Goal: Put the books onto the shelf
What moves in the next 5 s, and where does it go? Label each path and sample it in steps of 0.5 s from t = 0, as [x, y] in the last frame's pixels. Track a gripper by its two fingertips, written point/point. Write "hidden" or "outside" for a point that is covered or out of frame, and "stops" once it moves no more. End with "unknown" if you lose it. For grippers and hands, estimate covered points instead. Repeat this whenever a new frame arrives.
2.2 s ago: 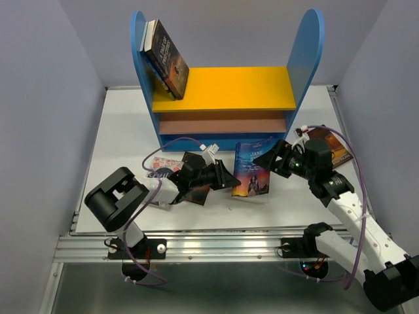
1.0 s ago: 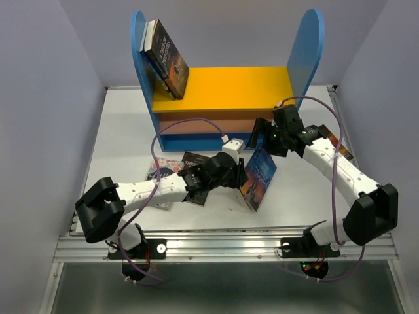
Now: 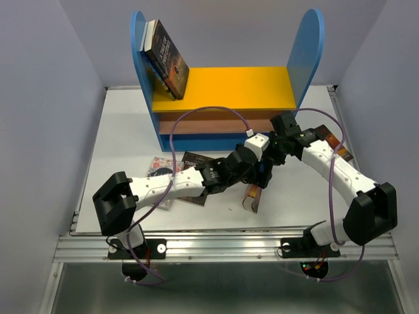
blue Jane Eyre book: [259, 181] [259, 181] [258, 180] [252, 179] [243, 165] [241, 131] [228, 86] [220, 59] [212, 52] [202, 62] [202, 63]
robot's left gripper: [252, 166]/[271, 176] [250, 171]/[265, 180] [254, 174]/[264, 180] [253, 171]/[259, 175] [236, 164]/[242, 167] [228, 127]/[236, 130] [216, 91]/[226, 93] [203, 58]/[213, 59] [210, 53]/[218, 54] [199, 75]/[207, 76] [194, 83]/[202, 83]
robot's right gripper: [260, 160]/[265, 162] [260, 160]/[266, 162] [261, 159]/[266, 162] [255, 150]/[274, 159] [281, 107]/[303, 121] [286, 119]/[308, 132] [288, 118]/[310, 131] [282, 118]/[304, 129] [280, 119]/[302, 129] [277, 121]/[299, 130] [276, 123]/[298, 132]

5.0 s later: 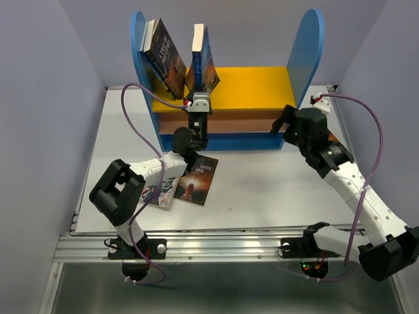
blue Jane Eyre book: [202, 63] [192, 60] [182, 58] [176, 57] stops
floral Little Women book: [161, 183] [161, 183] [161, 183] [161, 183] [161, 183] [161, 183] [161, 183] [161, 183] [164, 184] [179, 189] [194, 195]
dark Three Days to See book: [196, 179] [196, 179] [196, 179] [196, 179] [196, 179] [196, 179] [196, 179] [196, 179] [198, 179] [209, 181] [220, 183]
robot's left gripper: [194, 83]/[202, 83] [190, 81]/[197, 80] [178, 78]/[185, 76] [175, 82]/[184, 80] [174, 93]/[193, 90] [169, 102]/[197, 95] [178, 128]/[203, 124] [161, 165]/[181, 155] [142, 167]/[158, 154] [146, 173]/[162, 160] [176, 181]/[192, 170]
robot's right gripper: [276, 123]/[298, 132] [276, 123]/[298, 131] [276, 123]/[298, 131] [274, 124]/[297, 132] [271, 125]/[294, 132] [269, 125]/[292, 132] [269, 138]/[291, 144] [264, 148]/[285, 152] [260, 151]/[281, 155] [260, 151]/[280, 154] [256, 154]/[275, 157]

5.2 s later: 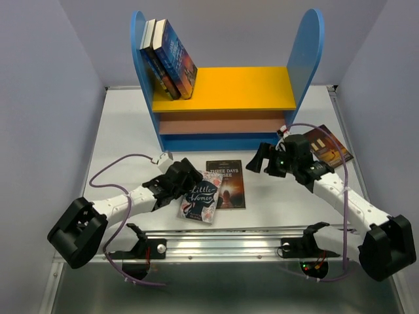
floral Little Women book: [201, 197] [203, 198] [206, 197] [206, 195] [207, 194] [208, 189] [213, 181] [217, 176] [216, 175] [213, 170] [209, 131]
robot's left gripper: [185, 187]/[201, 175] [184, 191]/[199, 180] [187, 196]/[197, 190] [192, 195]/[197, 192] [193, 194]/[197, 192] [188, 194]/[203, 185] [192, 192]/[205, 185] [200, 180]/[211, 178] [206, 175]/[213, 176] [207, 169]/[210, 169] [200, 128]/[205, 129]
robot's right gripper: [246, 167]/[262, 170] [223, 189]/[238, 192] [214, 192]/[230, 197] [212, 191]/[223, 195] [215, 189]/[218, 190] [213, 188]/[217, 189] [224, 172]/[227, 173] [226, 174]/[228, 175] [225, 170]/[226, 170] [223, 161]/[231, 161] [254, 127]/[274, 128]

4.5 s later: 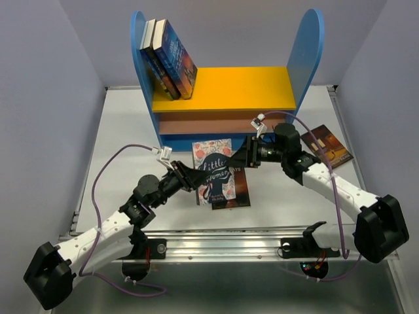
floral Little Women book: [214, 172] [208, 135] [212, 73] [212, 60] [198, 58] [190, 61] [187, 63] stops
robot's left gripper: [207, 170]/[210, 170] [200, 133]/[205, 134] [207, 75]/[214, 76] [208, 64]/[215, 64] [190, 59]/[197, 58] [186, 67]/[193, 66] [179, 70]/[194, 65] [177, 74]/[201, 67] [176, 77]/[201, 69] [175, 82]/[201, 75] [169, 84]/[196, 80]
robot's right gripper: [224, 163]/[230, 164] [252, 128]/[271, 129] [265, 127]/[288, 131] [263, 129]/[286, 131] [261, 133]/[284, 133] [262, 135]/[285, 135] [262, 136]/[284, 136] [259, 137]/[282, 137] [258, 138]/[280, 137] [257, 139]/[279, 138] [257, 142]/[278, 140]

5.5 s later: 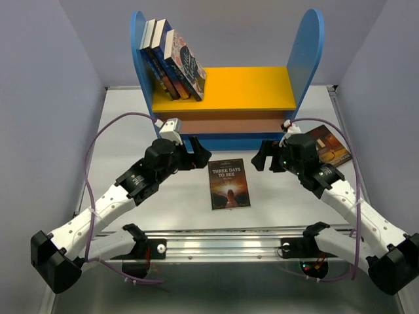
dark Three Days to See book: [229, 184] [229, 184] [229, 184] [232, 184] [234, 179] [234, 179] [233, 173] [231, 166] [228, 163] [225, 160] [222, 155]
robot's left gripper: [190, 154]/[210, 153] [202, 179]/[219, 175] [210, 184]/[219, 182] [213, 185]/[218, 184] [215, 183]/[219, 182] [215, 183]/[219, 182] [211, 182]/[227, 178] [212, 178]/[225, 176] [214, 169]/[225, 170] [215, 164]/[219, 165] [215, 161]/[216, 161]
robot's right gripper: [252, 159]/[272, 159] [245, 174]/[264, 175] [237, 176]/[255, 180] [233, 175]/[247, 180] [232, 167]/[243, 171] [238, 175]/[240, 176] [240, 175]/[241, 175] [237, 163]/[238, 163] [235, 159]/[236, 159] [235, 157]/[235, 157] [233, 148]/[245, 147]

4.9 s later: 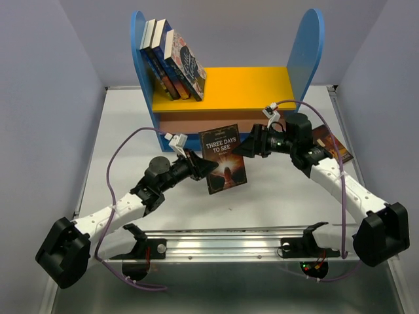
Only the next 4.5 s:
dark Three Days to See book: [223, 159] [217, 140] [217, 105] [217, 70] [196, 60] [196, 65] [194, 64] stops
robot's left gripper: [216, 162]/[217, 162] [211, 146]/[213, 147] [212, 114]/[214, 115] [216, 79]/[218, 79] [198, 71]/[200, 71] [198, 75]/[200, 75] [192, 73]/[195, 72] [192, 75]/[200, 73] [190, 77]/[205, 74] [190, 71]/[193, 70]
robot's right gripper: [232, 151]/[242, 150] [264, 133]/[285, 137] [285, 127]/[307, 136] [289, 128]/[312, 137] [286, 130]/[309, 138] [286, 130]/[309, 138] [286, 130]/[309, 138] [284, 131]/[308, 138] stops

